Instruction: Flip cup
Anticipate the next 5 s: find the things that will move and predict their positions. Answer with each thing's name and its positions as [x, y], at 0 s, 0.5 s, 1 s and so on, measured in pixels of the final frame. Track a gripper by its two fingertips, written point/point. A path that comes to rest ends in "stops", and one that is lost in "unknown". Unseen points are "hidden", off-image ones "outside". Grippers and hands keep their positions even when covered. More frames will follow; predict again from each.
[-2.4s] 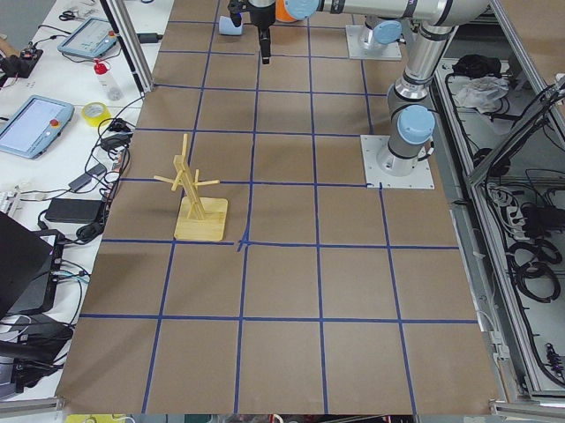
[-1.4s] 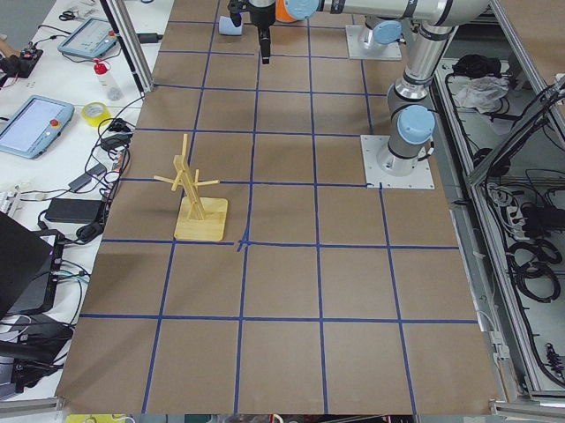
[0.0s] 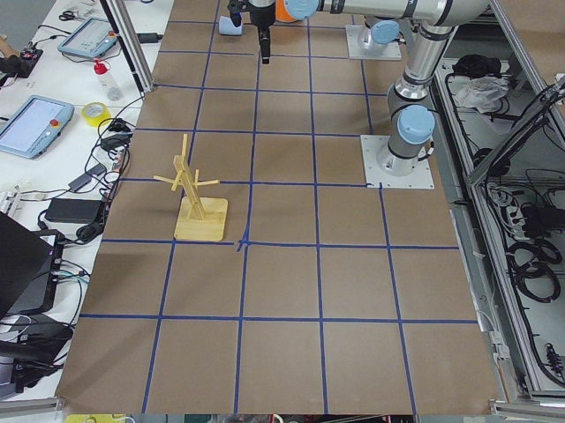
light blue cup: [230, 26] [230, 26] [230, 26] [230, 26] [229, 25] [228, 24] [227, 35] [228, 61] [233, 80] [242, 92] [251, 104]
robot's right gripper: outside outside [228, 19]/[230, 8] [228, 28]/[230, 17] [229, 35]/[231, 24] [229, 35]/[231, 26] [223, 40]/[222, 29] [231, 67]/[221, 56] [245, 93]/[229, 86] [254, 104]/[237, 99] [260, 107]/[243, 103]

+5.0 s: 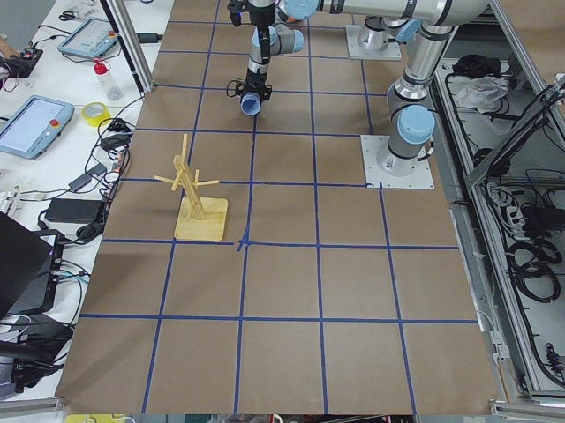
robot's right gripper: [260, 107]/[243, 103] [260, 108]/[244, 104] [259, 107]/[243, 104] [259, 108]/[243, 105] [258, 106]/[238, 102] [257, 96]/[236, 90] [251, 71]/[234, 60] [242, 31]/[238, 20] [252, 1]/outside outside outside

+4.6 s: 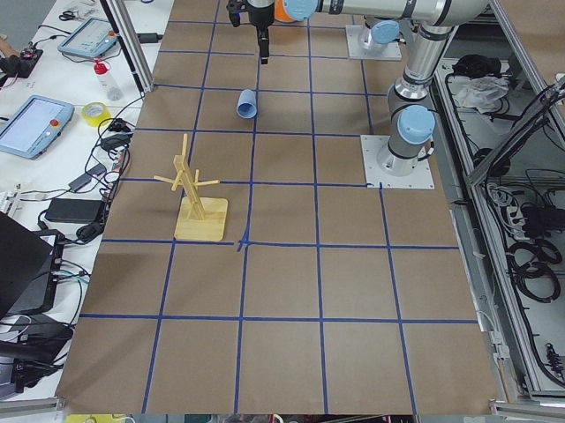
light blue cup: [247, 103] [247, 103] [247, 103] [247, 103] [247, 103] [247, 103] [247, 103] [247, 103] [239, 98] [231, 93] [223, 98]
robot's left gripper: [264, 64]/[262, 46] [265, 64]/[263, 46] [265, 65]/[263, 46] [255, 71]/[254, 53] [243, 87]/[243, 68] [247, 109]/[247, 89] [247, 110]/[246, 89] [246, 107]/[245, 88] [246, 95]/[245, 85] [236, 81]/[236, 80] [220, 96]/[220, 95]

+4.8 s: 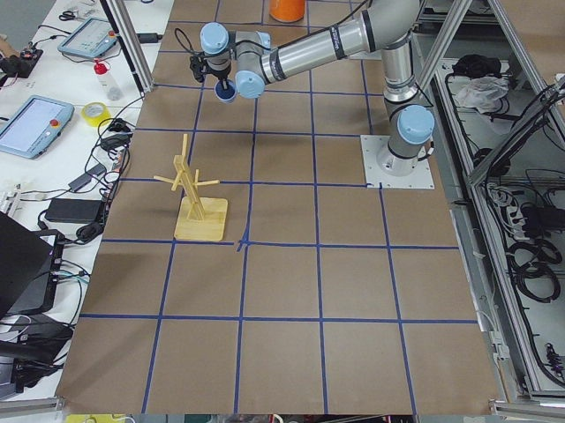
light blue cup: [226, 90] [216, 115] [212, 132] [212, 140] [213, 144] stops
robot's left gripper: [223, 87]/[222, 85] [215, 109]/[216, 108] [213, 124]/[213, 123] [212, 131]/[212, 130] [213, 134]/[213, 133] [214, 137]/[214, 136] [213, 139]/[213, 130] [218, 124]/[218, 105] [235, 98]/[234, 78] [255, 76]/[256, 57] [273, 70]/[274, 53]

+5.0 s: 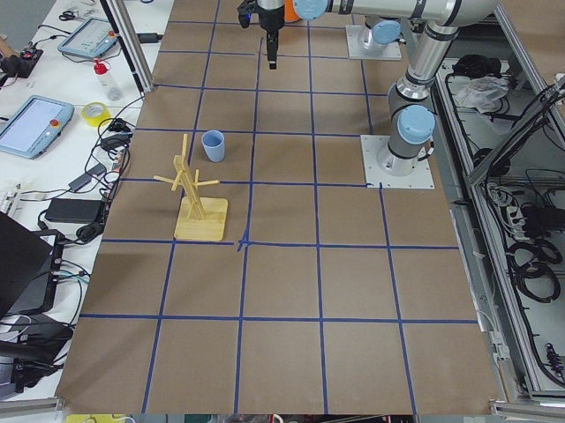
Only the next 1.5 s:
robot's left gripper: [273, 70]/[274, 53] [259, 65]/[260, 48] [258, 63]/[258, 45] [263, 65]/[263, 47]

